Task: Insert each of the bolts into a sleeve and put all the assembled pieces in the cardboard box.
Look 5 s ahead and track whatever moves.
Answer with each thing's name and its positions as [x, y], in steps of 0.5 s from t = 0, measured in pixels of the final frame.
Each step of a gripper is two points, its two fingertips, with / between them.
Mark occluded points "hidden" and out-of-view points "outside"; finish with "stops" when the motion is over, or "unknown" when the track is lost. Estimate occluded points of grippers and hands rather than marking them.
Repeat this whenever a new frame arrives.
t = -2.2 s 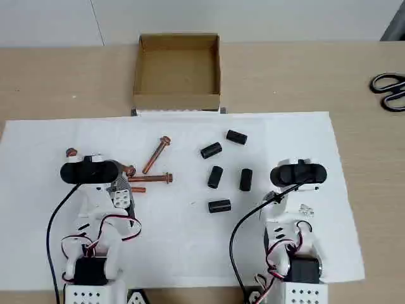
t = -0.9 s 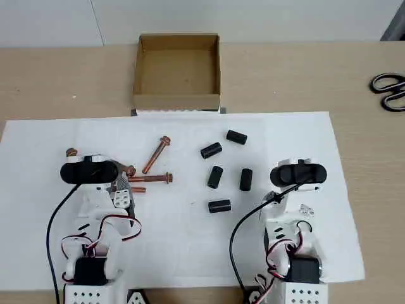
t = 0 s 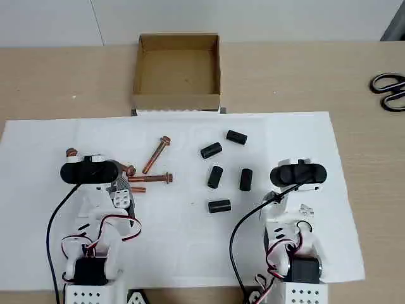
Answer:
left gripper: [106, 164]/[113, 163] [106, 164]/[113, 163] [106, 164]/[113, 163] [103, 160]/[110, 159] [100, 157]/[107, 155] [92, 153]/[99, 151] [83, 155]/[90, 153] [85, 162]/[91, 160] stops
right gripper: [278, 179]/[285, 177] [278, 179]/[285, 177] [278, 179]/[285, 177] [282, 171]/[289, 171] [286, 164]/[293, 164] [286, 159]/[293, 159] [273, 163]/[280, 163] [256, 171]/[263, 170] [247, 171]/[256, 169] [232, 175]/[251, 175] [232, 171]/[254, 171]

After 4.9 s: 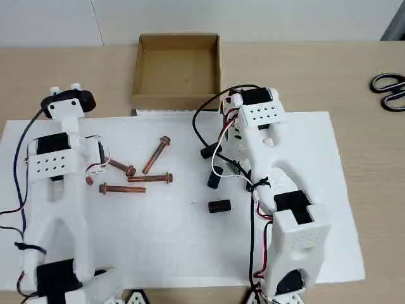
black sleeve: [248, 181] [248, 181] [249, 181] [251, 181] [251, 181] [252, 176] [257, 163] [262, 160] [268, 163] stops
left gripper: [85, 162]/[92, 160] [85, 162]/[92, 160] [86, 163]/[93, 161] [87, 164]/[94, 162] [87, 164]/[94, 162] [87, 164]/[94, 162] [88, 164]/[106, 159] [82, 164]/[102, 156] [72, 164]/[91, 153] [70, 159]/[89, 148] [66, 158]/[84, 147]
right gripper: [232, 171]/[254, 171] [232, 171]/[254, 171] [241, 180]/[257, 178] [244, 183]/[257, 181] [244, 183]/[257, 181] [246, 178]/[259, 177] [250, 164]/[264, 164] [255, 161]/[270, 161] [261, 164]/[275, 165] stops

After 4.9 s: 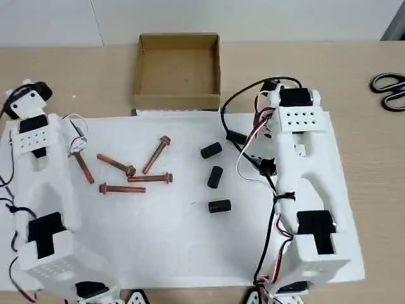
copper bolt: [81, 166] [81, 166] [81, 166] [82, 166] [84, 146] [90, 155] [84, 135] [104, 165] [139, 172] [158, 179] [166, 180]
black sleeve: [268, 165] [268, 165] [268, 165] [268, 165] [269, 138] hidden [282, 167] [258, 167] hidden [189, 208] [188, 208]
left gripper: [65, 156]/[84, 146] [70, 163]/[86, 153] [72, 163]/[84, 157] [74, 162]/[82, 157] [78, 136]/[87, 134] [84, 137]/[94, 137] [74, 125]/[89, 121] [90, 152]/[103, 145] [124, 160]/[138, 155] [144, 167]/[158, 162] [151, 167]/[165, 162]
right gripper: [261, 166]/[275, 167] [261, 166]/[275, 167] [261, 166]/[275, 167] [261, 166]/[275, 167] [263, 139]/[278, 141] [274, 151]/[289, 153] [273, 167]/[290, 168] [248, 169]/[265, 165] [204, 195]/[217, 188] [186, 211]/[198, 201] [183, 213]/[195, 203]

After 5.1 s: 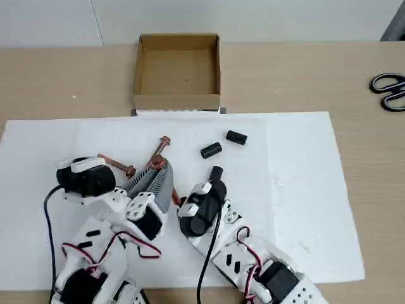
copper bolt: [167, 180] [171, 181] [175, 183] [177, 189] [184, 196] [191, 205] [192, 207] [192, 208] [191, 210] [197, 205] [243, 183]
black sleeve: [187, 208] [187, 209] [187, 209] [189, 209] hidden hidden hidden hidden hidden hidden [260, 176]
left gripper: [152, 167]/[166, 161] [156, 166]/[170, 161] [161, 168]/[175, 163] [161, 176]/[177, 173] [169, 184]/[183, 183] [176, 194]/[189, 194] [177, 196]/[190, 196] [177, 197]/[190, 197] [170, 187]/[189, 201] [164, 174]/[178, 179] [118, 164]/[129, 166]
right gripper: [183, 213]/[195, 203] [182, 215]/[194, 204] [182, 215]/[194, 205] [184, 214]/[196, 204] [186, 214]/[198, 204] [186, 214]/[199, 204] [186, 214]/[199, 204] [186, 214]/[199, 205] [185, 215]/[198, 206] [191, 210]/[204, 201] [232, 182]/[249, 179]

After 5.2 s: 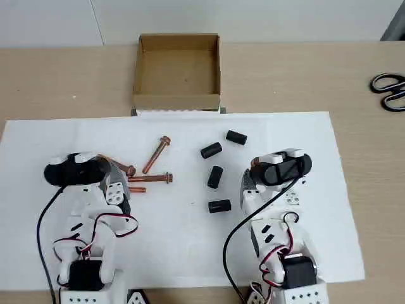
copper bolt: [261, 175] [258, 142] [233, 91] [213, 64] [207, 63] [207, 68] [206, 74] stops
black sleeve: [260, 176] [258, 145] hidden hidden [208, 61] hidden hidden hidden [208, 80] stops
right gripper: [249, 171]/[266, 170] [248, 140]/[265, 139] [226, 93]/[241, 90] [207, 67]/[220, 63] [201, 64]/[214, 60] [201, 72]/[215, 67] [201, 79]/[216, 74] [203, 86]/[219, 79] [215, 113]/[230, 103] [226, 134]/[240, 123] [232, 141]/[245, 129]

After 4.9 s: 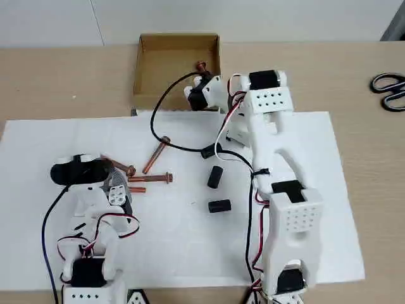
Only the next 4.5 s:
left gripper: [104, 163]/[114, 165] [105, 163]/[114, 165] [105, 163]/[114, 165] [105, 163]/[114, 166] [106, 165]/[115, 167] [109, 161]/[120, 165] [111, 152]/[122, 156] [115, 141]/[127, 144] [129, 134]/[144, 137] [146, 131]/[161, 135]
right gripper: [232, 141]/[245, 129] [232, 141]/[243, 129] [233, 142]/[242, 130] [230, 142]/[237, 130] [214, 138]/[222, 127] [254, 155]/[259, 144] [269, 173]/[273, 162] [279, 181]/[283, 170] [294, 183]/[299, 171] [306, 185]/[312, 174]

